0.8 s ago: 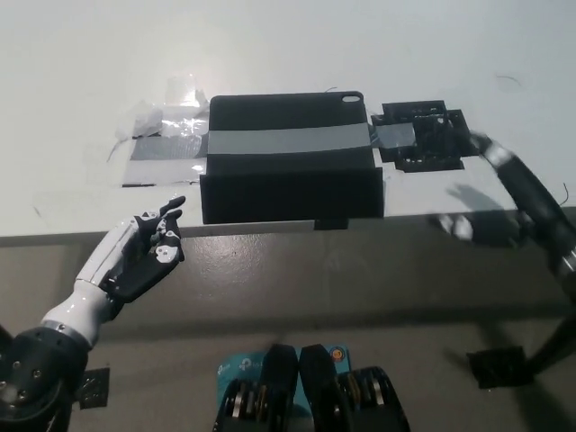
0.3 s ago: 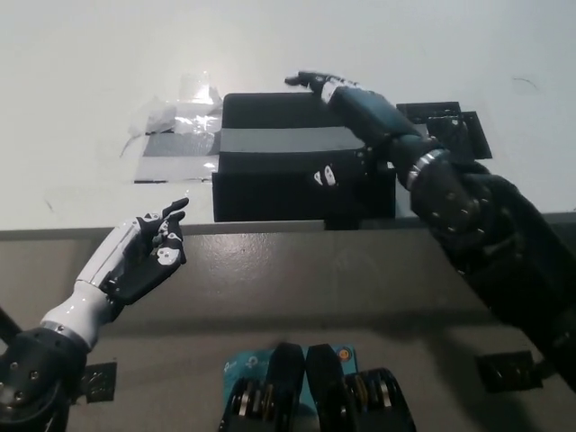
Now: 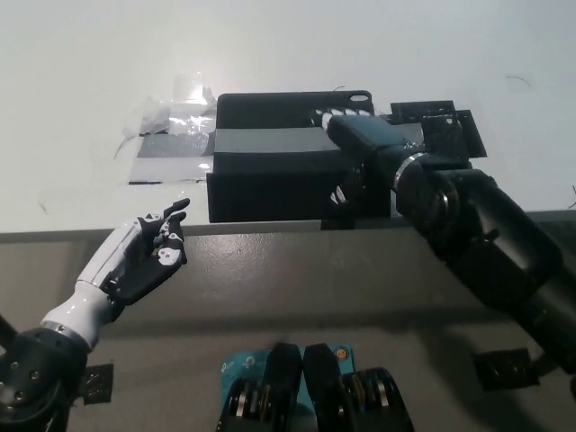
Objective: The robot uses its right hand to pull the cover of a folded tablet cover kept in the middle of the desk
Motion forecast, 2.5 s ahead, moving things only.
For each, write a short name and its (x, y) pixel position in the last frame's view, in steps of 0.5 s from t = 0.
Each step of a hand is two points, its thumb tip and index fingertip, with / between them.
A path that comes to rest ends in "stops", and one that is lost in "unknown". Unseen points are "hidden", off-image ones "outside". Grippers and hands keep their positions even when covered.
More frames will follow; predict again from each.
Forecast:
black folding tablet cover: (297, 157) (297, 157) (297, 157) (297, 157) (298, 158) (299, 192)
left robot hand: (173, 220)/(189, 202) (172, 220)/(188, 201) (176, 216)/(192, 198) (176, 205)/(193, 186) (181, 199)/(198, 180) (180, 200)/(197, 181)
right robot hand: (329, 206)/(312, 121) (340, 221)/(299, 148) (333, 245)/(295, 168) (339, 251)/(312, 174) (323, 229)/(306, 153) (326, 277)/(311, 207)

